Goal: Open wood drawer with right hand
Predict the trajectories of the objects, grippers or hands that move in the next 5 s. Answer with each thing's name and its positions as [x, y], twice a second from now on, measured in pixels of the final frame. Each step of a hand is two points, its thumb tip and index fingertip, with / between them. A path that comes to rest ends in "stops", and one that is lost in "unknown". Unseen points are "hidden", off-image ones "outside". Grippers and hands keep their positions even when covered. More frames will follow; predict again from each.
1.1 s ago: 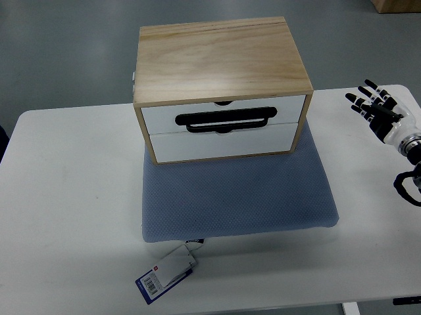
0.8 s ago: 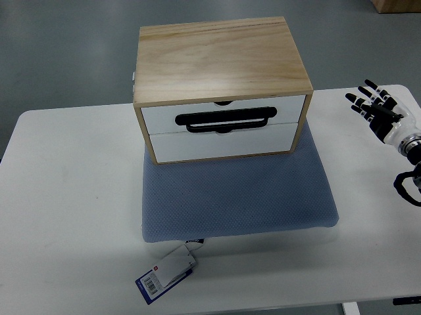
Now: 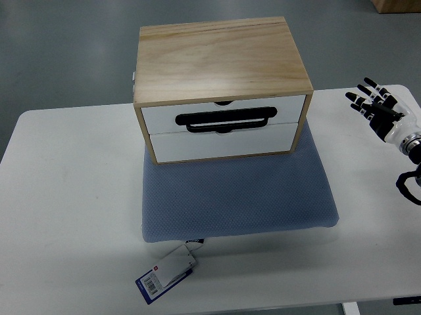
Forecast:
black and white robot hand: [347, 94]/[366, 79] [359, 85]/[379, 69] [364, 83]/[384, 66] outside outside outside [271, 77]/[231, 34] [248, 130]/[197, 92] [243, 146]/[202, 113] [239, 155]/[206, 118] [243, 158]/[212, 121]

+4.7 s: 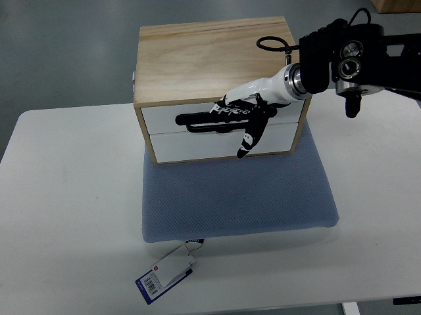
white-fronted wooden drawer with black handle: [224, 114] [224, 115] [225, 123] [225, 125] [225, 128] stops
black and white robot hand: [239, 156]/[208, 119] [246, 159]/[214, 123] [257, 169]/[220, 135] [263, 176]/[222, 142] [269, 182]/[224, 149] [275, 185]/[228, 153] [279, 191]/[232, 158] [284, 193]/[235, 160] [284, 184]/[233, 147] [271, 130]/[219, 85] outside

